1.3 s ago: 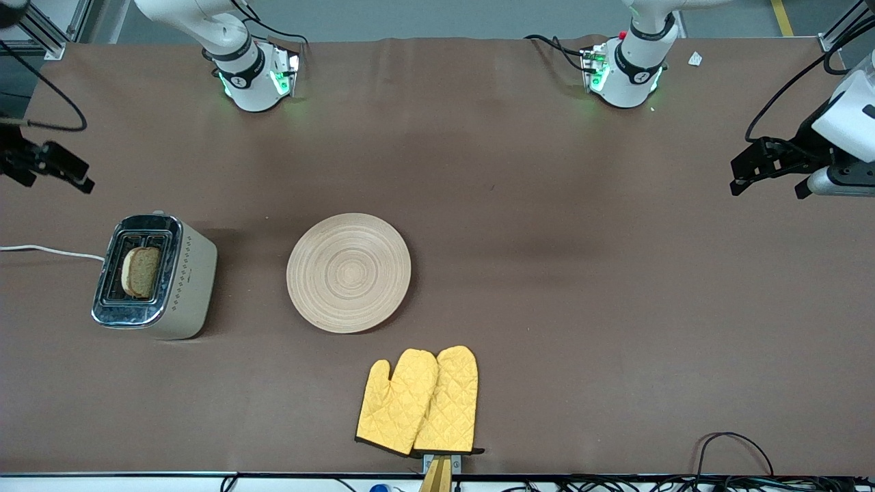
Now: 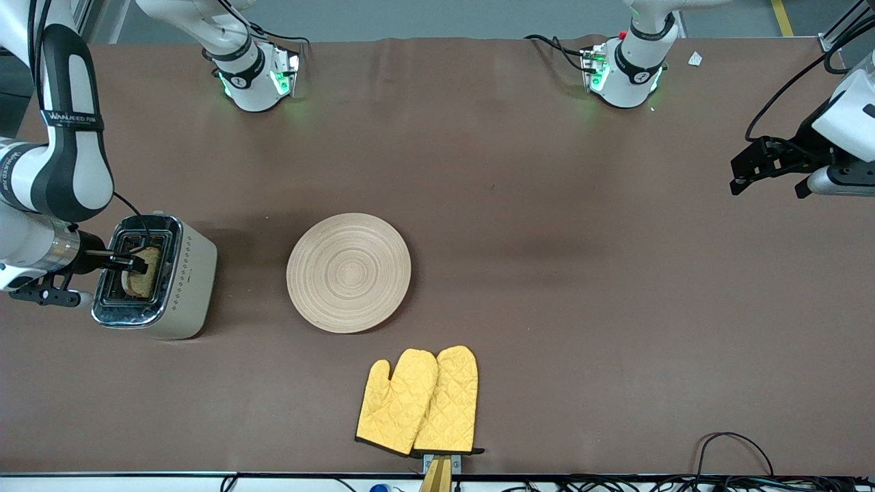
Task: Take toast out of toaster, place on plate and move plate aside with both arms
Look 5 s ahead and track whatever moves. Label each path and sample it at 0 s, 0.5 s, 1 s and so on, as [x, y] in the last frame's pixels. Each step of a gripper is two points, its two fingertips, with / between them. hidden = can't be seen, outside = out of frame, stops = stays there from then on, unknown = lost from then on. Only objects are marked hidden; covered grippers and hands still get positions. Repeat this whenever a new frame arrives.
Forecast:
slice of toast: [139, 272] [181, 276] [272, 273] [336, 269] [349, 270] [343, 272] [343, 272] [343, 272] [347, 274] [365, 285] [463, 301]
round wooden plate: [349, 272] [349, 272] [349, 272] [349, 272] [349, 272] [349, 272] [349, 272] [349, 272] [352, 274] [373, 285] [478, 301]
robot's left gripper: [735, 190]/[795, 194] [734, 190]/[794, 193] [733, 189]/[793, 192] [733, 190]/[792, 193] [730, 190]/[789, 193] [655, 212]/[696, 218] [495, 262]/[521, 261] [395, 269]/[422, 269] [383, 272]/[400, 271] [401, 283]/[405, 284] [535, 310]/[537, 311]
robot's right gripper: [126, 266]/[143, 269] [148, 272]/[152, 272] [257, 274]/[261, 273] [339, 254]/[343, 254] [322, 273]/[326, 272] [283, 272]/[311, 270] [144, 254]/[189, 253] [36, 234]/[88, 240] [11, 204]/[68, 208] [25, 196]/[82, 199] [17, 177]/[77, 175]

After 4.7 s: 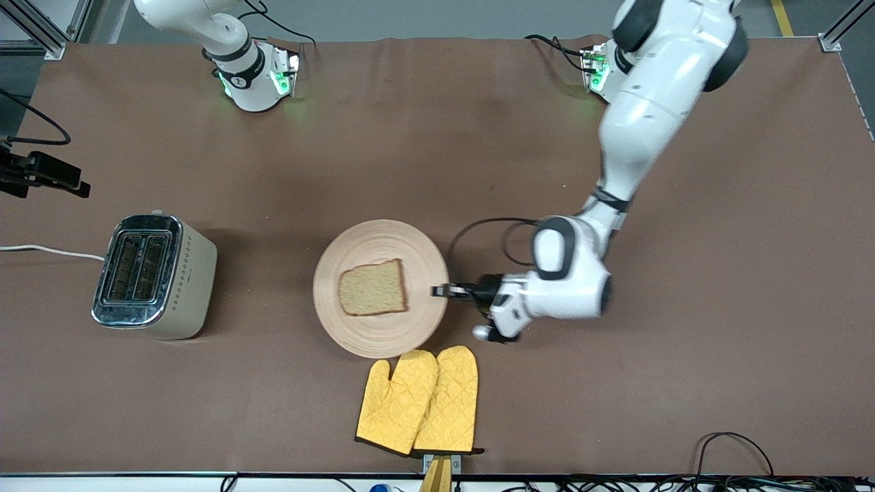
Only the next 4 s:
slice of toast: [372, 288] [506, 302] [590, 291] [602, 290] [613, 290] stops
round wooden plate: [380, 288] [522, 302] [605, 291] [615, 290] [626, 290] stops
robot's left gripper: [430, 292]/[433, 292] [592, 311]/[593, 312] [665, 299]/[665, 300] [678, 294]/[678, 295] [699, 299]/[709, 311] [703, 298]/[745, 318] [723, 218]/[783, 227] [731, 199]/[790, 202] [728, 183]/[787, 187]
robot's right gripper: [28, 192]/[86, 192] [14, 174]/[73, 171] [27, 174]/[85, 170] [22, 169]/[81, 166] stops

